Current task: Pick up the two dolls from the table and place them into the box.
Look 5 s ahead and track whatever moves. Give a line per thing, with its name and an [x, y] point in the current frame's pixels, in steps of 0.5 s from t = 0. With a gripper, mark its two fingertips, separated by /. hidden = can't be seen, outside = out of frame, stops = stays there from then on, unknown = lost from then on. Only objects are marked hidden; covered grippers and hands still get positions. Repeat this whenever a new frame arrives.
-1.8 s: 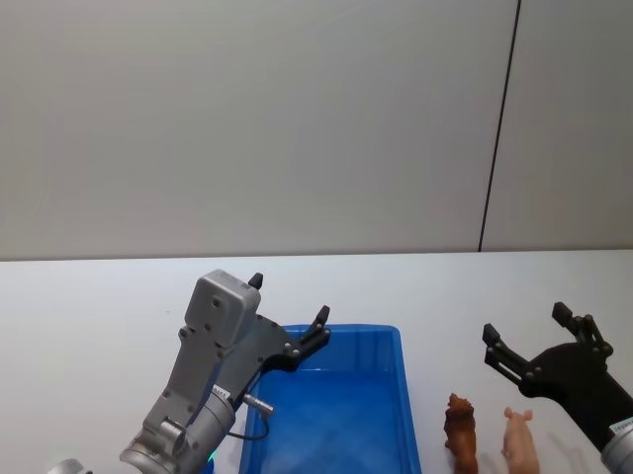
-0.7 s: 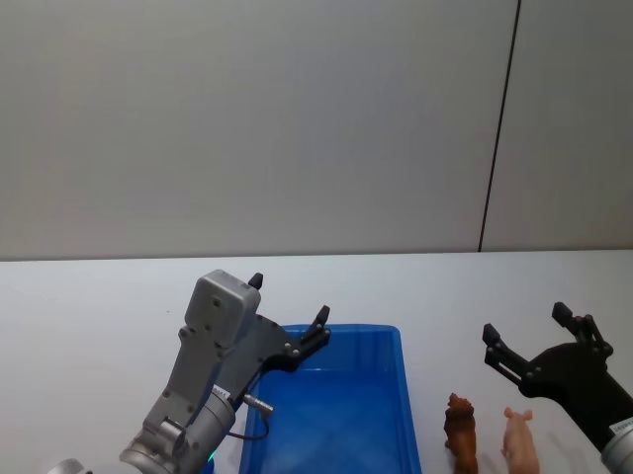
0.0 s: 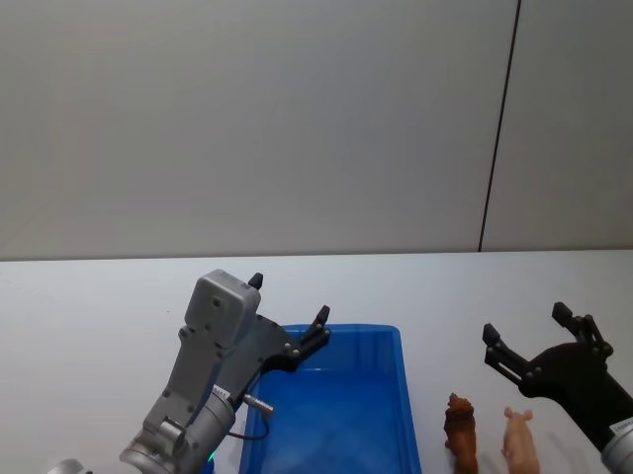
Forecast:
pink toy pig: [520, 443] [520, 443] [520, 443] [520, 443] [520, 443] [520, 443] [522, 443] [524, 441] [511, 409] [452, 392] [387, 379]
robot's right gripper: [487, 330]/[552, 309] [487, 330]/[553, 308] [495, 346]/[561, 328] [501, 380]/[568, 364] [501, 419]/[569, 404] [498, 446]/[564, 431] [500, 456]/[546, 445] [509, 455]/[534, 449] [497, 421]/[522, 414] [445, 392]/[469, 382] [374, 387]/[396, 374]

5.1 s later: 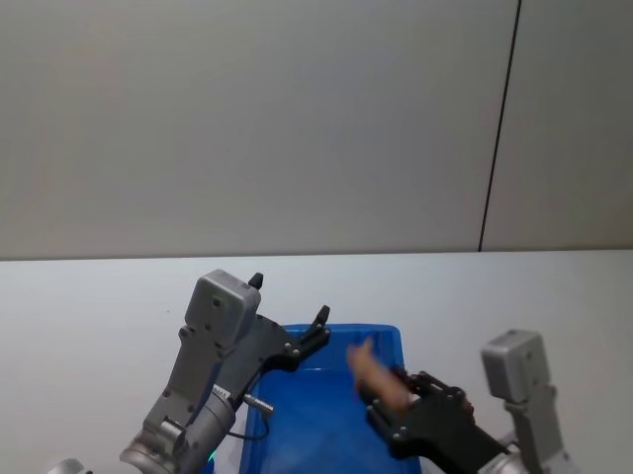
pink toy pig: [378, 377] [314, 440] [288, 465] stops
brown toy lion: [461, 435] [461, 435] [461, 435] [461, 435] [461, 435] [461, 435] [463, 435] [461, 418] [454, 390] [391, 405] [340, 418]
robot's right gripper: [363, 389]/[387, 374] [332, 402]/[382, 370] [368, 395]/[427, 364] [425, 401]/[489, 378] [443, 433]/[508, 412] [440, 456]/[504, 438] [446, 460]/[484, 450] [458, 455]/[477, 450] [448, 414]/[467, 408] [398, 375]/[415, 367] [348, 370]/[386, 351]

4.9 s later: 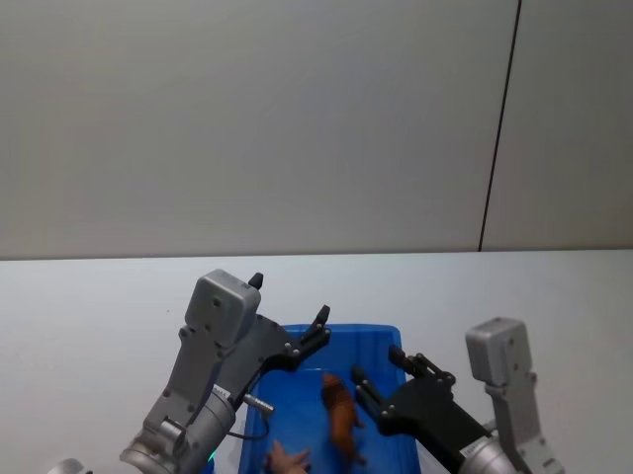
brown toy lion: [341, 417] [335, 425] [330, 434] stops
robot's left gripper: [257, 278]/[320, 309] [257, 278]/[320, 309] [257, 278]/[320, 309] [257, 278]/[320, 309] [251, 281]/[315, 312] [216, 306]/[281, 332] [176, 347]/[240, 366] [148, 388]/[212, 403] [144, 420]/[208, 433] [161, 436]/[209, 446] [185, 433]/[203, 437]
robot's right gripper: [354, 370]/[387, 353] [346, 360]/[403, 333] [405, 355]/[468, 334] [454, 370]/[522, 354] [469, 374]/[538, 360] [473, 376]/[543, 362] stops

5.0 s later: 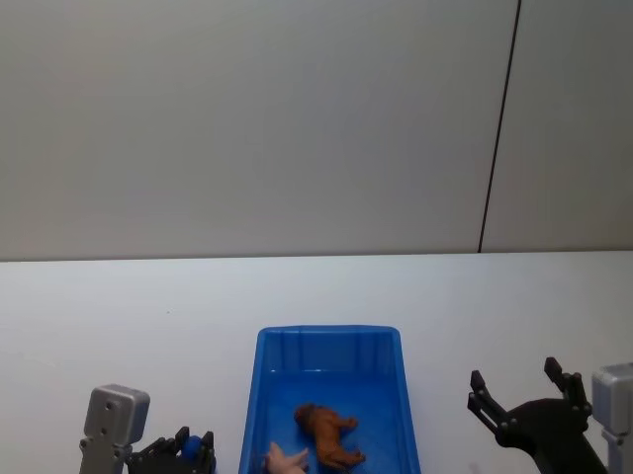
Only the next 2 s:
blue rounded toy: [195, 459] [198, 436] [211, 379] [249, 400] [287, 421]
robot's left gripper: [185, 433]/[203, 437] [190, 410]/[203, 413] [208, 353]/[216, 356] [255, 317]/[266, 324] [302, 299]/[337, 326]

